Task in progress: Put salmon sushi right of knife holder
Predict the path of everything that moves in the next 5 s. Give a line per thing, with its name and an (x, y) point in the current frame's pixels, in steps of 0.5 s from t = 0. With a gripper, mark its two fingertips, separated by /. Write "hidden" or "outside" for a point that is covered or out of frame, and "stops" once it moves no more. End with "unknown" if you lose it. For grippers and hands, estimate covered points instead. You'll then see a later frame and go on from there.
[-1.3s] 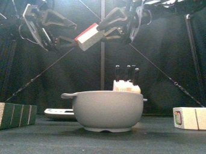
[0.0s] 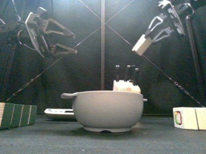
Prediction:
salmon sushi block: (142, 45) (152, 69) (162, 93) (165, 106) (165, 110) (167, 112) (167, 113) (167, 116) stops
robot's left gripper: (73, 48)/(70, 34) (72, 51)/(70, 38) (71, 52)/(70, 39) (71, 53)/(70, 41) stops
robot's right gripper: (143, 31)/(149, 40) (153, 67)/(164, 72) (162, 85)/(177, 88) (160, 93)/(175, 95) (160, 99)/(175, 101) (163, 106)/(181, 108) (163, 106)/(181, 108) (162, 106)/(183, 109) (161, 108)/(182, 111) (160, 108)/(181, 111) (159, 109)/(181, 112)

